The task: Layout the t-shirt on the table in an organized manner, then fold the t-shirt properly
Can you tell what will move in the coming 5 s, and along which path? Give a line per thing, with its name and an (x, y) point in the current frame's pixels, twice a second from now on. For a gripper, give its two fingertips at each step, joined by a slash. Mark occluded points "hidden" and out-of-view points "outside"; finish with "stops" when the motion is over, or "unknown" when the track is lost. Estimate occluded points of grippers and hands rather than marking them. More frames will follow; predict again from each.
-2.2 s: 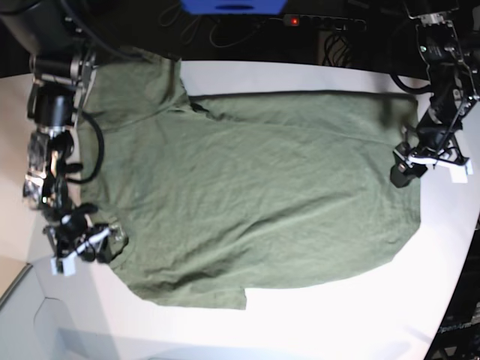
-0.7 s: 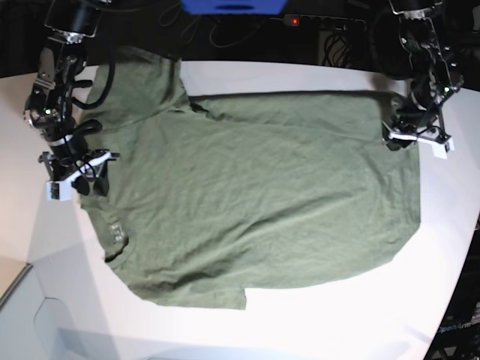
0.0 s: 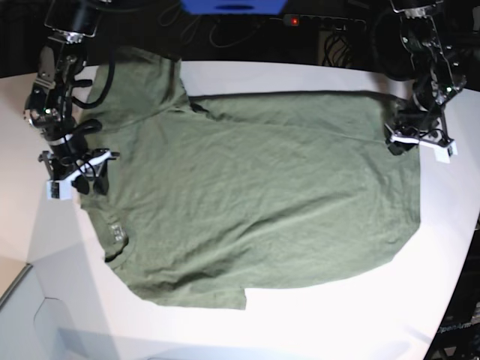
green t-shirt: (236, 184) (236, 184) (235, 185) (236, 186) (238, 187) (239, 187) (245, 233) (240, 290) (225, 325) (215, 311) (224, 262)
robot's left gripper: (402, 148)/(392, 155) (397, 152)/(396, 153) (404, 176)/(403, 176) (405, 176)/(404, 177) (406, 176)/(405, 177) (407, 177)/(406, 178) (422, 268)/(420, 268) outside outside outside outside
robot's right gripper: (105, 195)/(89, 194) (104, 185)/(88, 184) (90, 142)/(73, 142) (107, 91)/(81, 91) (118, 80)/(93, 79) (135, 81)/(134, 81) (78, 198)/(76, 198) (32, 350)/(31, 349) outside outside outside

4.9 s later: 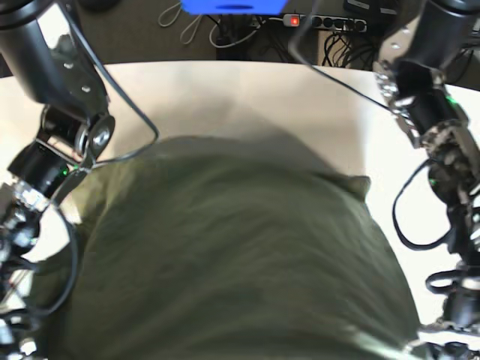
green t-shirt: (221, 266) (236, 244) (227, 223) (227, 223) (227, 223) (227, 223) (227, 223) (227, 223) (227, 223) (232, 226) (245, 223)
robot's left gripper: outside (410, 327)/(408, 327) (416, 287)/(385, 306) (404, 182)/(376, 197) (394, 188)/(380, 196) (386, 185)/(368, 193) (382, 187)/(365, 195) (373, 189)/(363, 194) (365, 189)/(364, 189) (415, 203)/(414, 204) (428, 220)/(426, 221)
robot's right gripper: outside (100, 357)/(98, 357) (94, 316)/(70, 313) (72, 216)/(48, 212) (71, 197)/(47, 193) (70, 199)/(46, 195) (71, 199)/(47, 195) (71, 197)/(47, 194) (72, 190)/(48, 187) (77, 181)/(53, 175) (130, 160)/(102, 162)

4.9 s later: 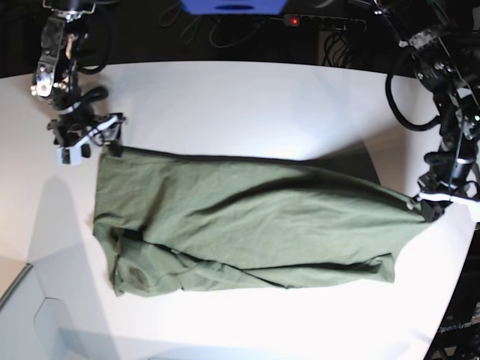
green t-shirt: (245, 223) (245, 223) (246, 222) (248, 220) (255, 215) (259, 213) (259, 214) stops
robot's left gripper: (429, 220)/(428, 221) (427, 212)/(425, 213) (433, 208)/(432, 209) (431, 198)/(429, 199) (454, 202)/(453, 203) (453, 213)/(452, 214) (455, 207)/(454, 208) stops
robot's right gripper: (119, 159)/(92, 159) (140, 152)/(113, 154) (118, 152)/(92, 152) (135, 159)/(114, 160) (102, 176)/(100, 176) (141, 237)/(140, 237) (157, 237)/(133, 245) (135, 178)/(112, 180) (142, 192)/(119, 194) (147, 192)/(136, 194) (117, 197)/(115, 197)

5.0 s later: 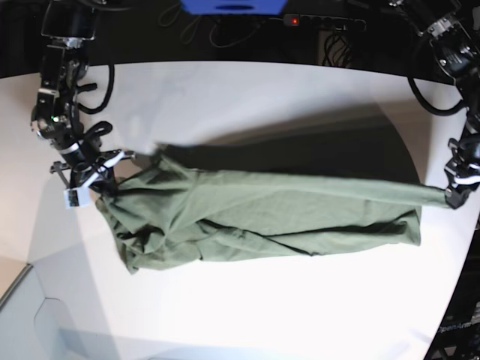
green t-shirt: (255, 214) (233, 234) (223, 303) (202, 343) (193, 316) (218, 261) (233, 229) (216, 305) (208, 333) (209, 328) (195, 290)
robot's left gripper: (453, 207)/(453, 208) (430, 247)/(430, 247) outside outside (355, 330)/(354, 330) (365, 221)/(364, 222) (403, 188)/(402, 188) outside outside outside (391, 348)/(389, 349)
robot's right gripper: (117, 197)/(115, 197) (66, 286)/(65, 286) outside outside (33, 331)/(32, 331) (79, 201)/(78, 201) (60, 176)/(58, 176) outside outside outside outside

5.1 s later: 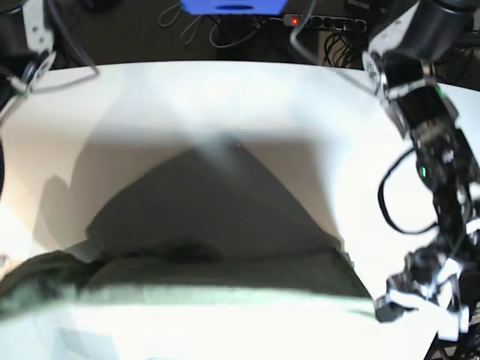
green t-shirt: (191, 281) (193, 233) (203, 208) (212, 192) (214, 186) (215, 185) (215, 185) (220, 176) (229, 150) stops
robot's left gripper: (383, 324)/(382, 325) (348, 210)/(347, 211) (394, 177)/(393, 177) (398, 153)/(397, 154) (395, 133)/(382, 143) (395, 181)/(385, 190) (332, 185)/(332, 185) (356, 146)/(356, 146) (389, 158)/(388, 158) (377, 158)/(377, 159) (381, 147)/(381, 147)
robot's right gripper: outside outside (16, 158)/(15, 158) (47, 120)/(43, 121) (52, 120)/(37, 124) (65, 156)/(50, 160) (91, 170)/(90, 171) (96, 141)/(95, 141) (101, 128)/(100, 129) (91, 227)/(90, 227) (133, 273)/(132, 273)

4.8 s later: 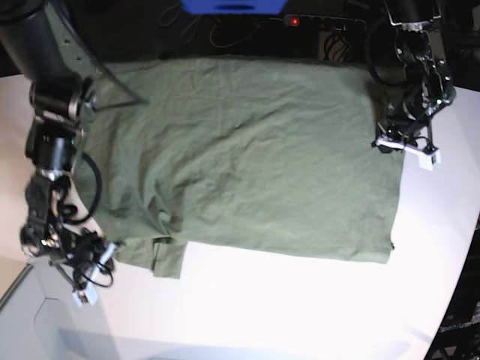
green t-shirt: (229, 150) (229, 150) (226, 149) (223, 148) (224, 146) (226, 142) (229, 137) stops
robot's left gripper: (382, 149)/(381, 149) (381, 145)/(381, 145) (380, 146)/(380, 146) (382, 176)/(382, 176) (373, 156)/(373, 156) (381, 120)/(381, 120) (437, 175)/(436, 176) (427, 195)/(410, 220) (394, 222)/(371, 242) (391, 220)/(369, 239) (380, 224)/(373, 230)
robot's right gripper: (110, 268)/(109, 268) (149, 252)/(149, 252) (85, 246)/(85, 246) (110, 254)/(110, 254) (150, 211)/(150, 211) (158, 166)/(157, 166) (157, 140)/(156, 141) stops

